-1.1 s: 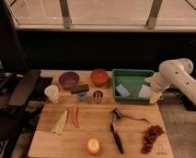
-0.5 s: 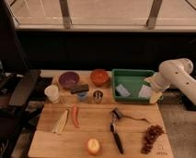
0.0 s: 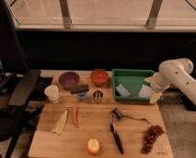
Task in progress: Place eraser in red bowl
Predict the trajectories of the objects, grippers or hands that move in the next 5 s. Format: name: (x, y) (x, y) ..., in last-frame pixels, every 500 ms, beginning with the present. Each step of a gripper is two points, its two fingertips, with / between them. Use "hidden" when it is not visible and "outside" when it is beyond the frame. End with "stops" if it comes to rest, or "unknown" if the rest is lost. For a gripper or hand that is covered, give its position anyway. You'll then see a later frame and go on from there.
robot's right gripper: (151, 102)/(145, 82) (147, 99)/(138, 80) (137, 98)/(127, 80) (138, 97)/(127, 80) (132, 94)/(121, 78) (115, 93)/(102, 77) (98, 94)/(84, 79) (99, 93)/(84, 79) (90, 93)/(74, 81) (88, 93)/(74, 82) (86, 90)/(79, 85)

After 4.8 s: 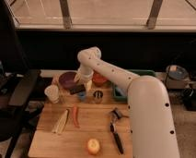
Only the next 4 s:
black eraser: (78, 89) (77, 89) (82, 80) (89, 75) (95, 73) (101, 71) (102, 72) (102, 74) (101, 76)
robot's right gripper: (87, 92)/(76, 83) (84, 88)/(82, 86) (89, 79)/(88, 78) (98, 74)/(98, 73) (99, 74)/(98, 73) (108, 71)/(108, 70) (111, 75)/(109, 69) (112, 79)/(108, 66) (112, 79)/(107, 66)

